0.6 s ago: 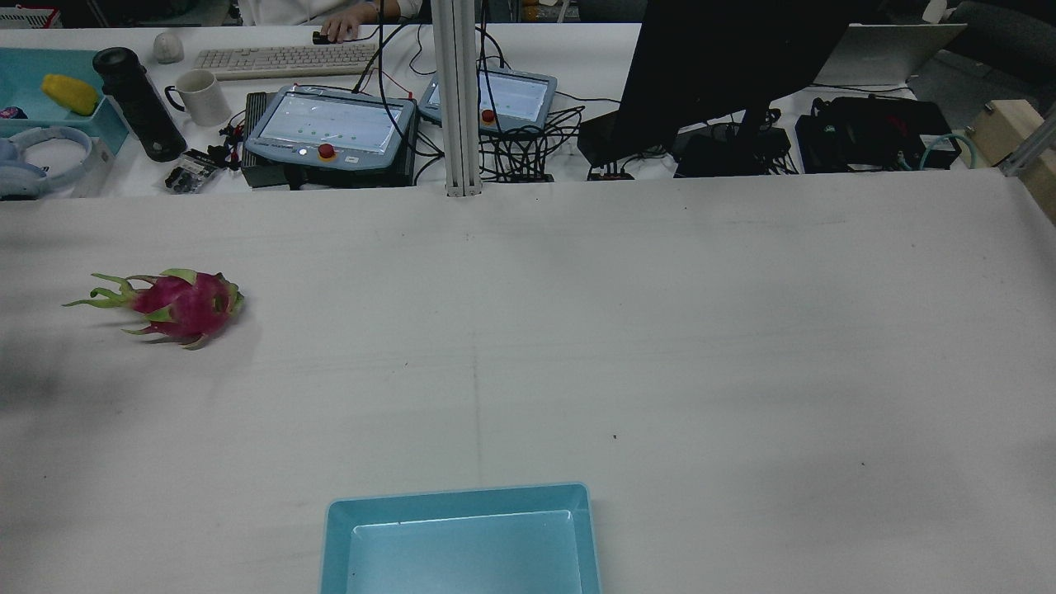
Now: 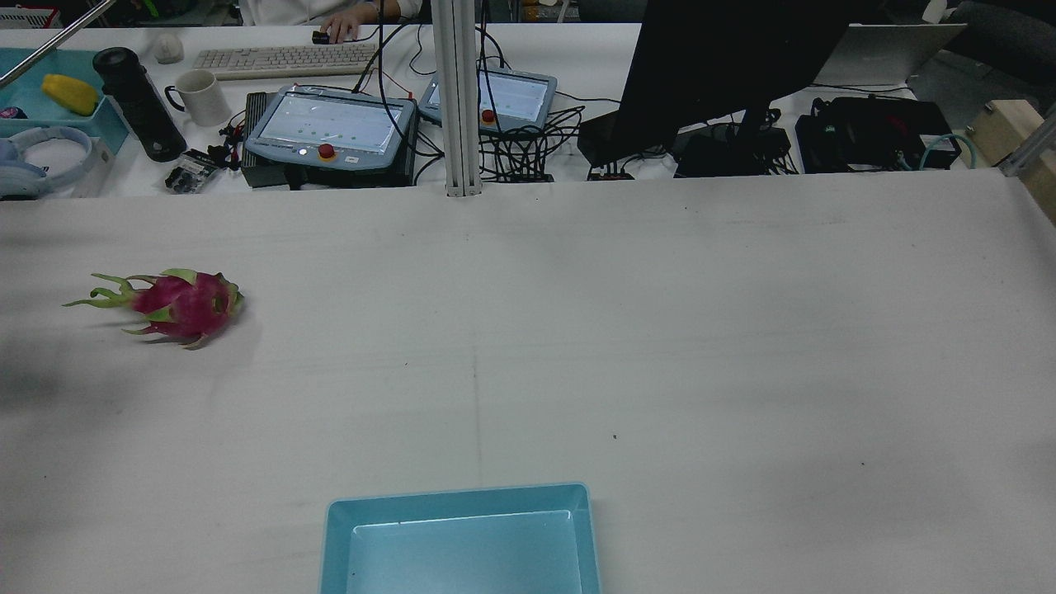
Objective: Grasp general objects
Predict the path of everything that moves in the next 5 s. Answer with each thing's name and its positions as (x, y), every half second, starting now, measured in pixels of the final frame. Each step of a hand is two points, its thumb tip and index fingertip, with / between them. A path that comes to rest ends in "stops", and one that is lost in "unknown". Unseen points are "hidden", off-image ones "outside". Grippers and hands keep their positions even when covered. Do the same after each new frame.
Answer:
left hand (five-fingered robot hand): outside outside outside outside outside outside (92, 354)/(114, 209) (148, 366)/(178, 244) (166, 364)/(192, 248) (177, 375)/(200, 257) (189, 385)/(208, 266)

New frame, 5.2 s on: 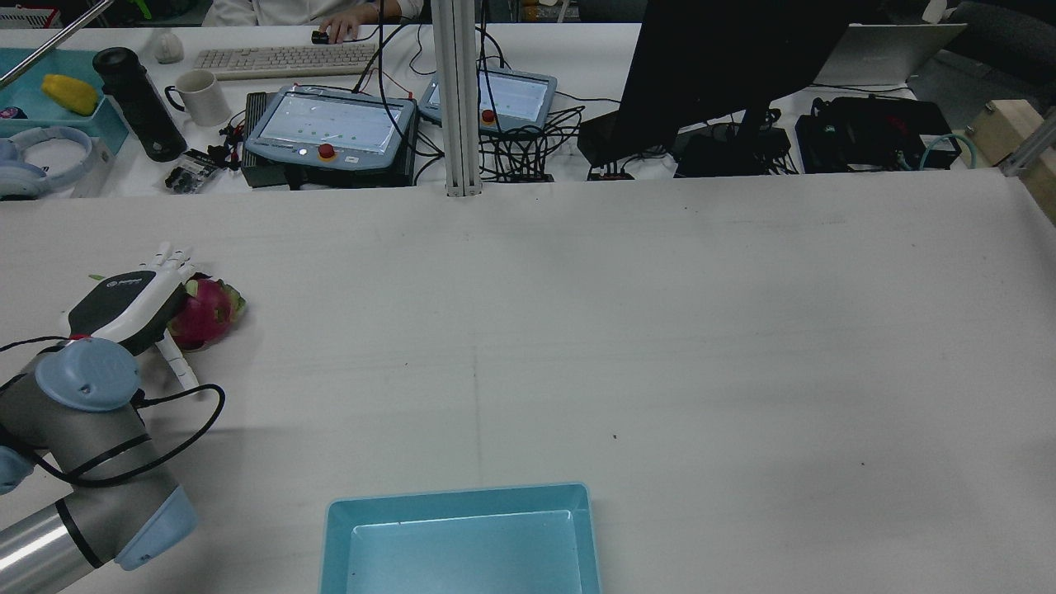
pink dragon fruit: (186, 310) (178, 310) (169, 309) (180, 285) (210, 241) (239, 197) (299, 215) (356, 283) (394, 406) (422, 470) (421, 486)
left hand (five-fingered robot hand): (193, 389)/(211, 269) (200, 374)/(198, 274) (208, 359)/(185, 278) (221, 329)/(196, 254) (241, 287)/(228, 204) (260, 246)/(261, 153) (285, 279)/(333, 172) (302, 361)/(403, 247) (317, 489)/(451, 382) (335, 557)/(483, 451) (328, 580)/(500, 445)

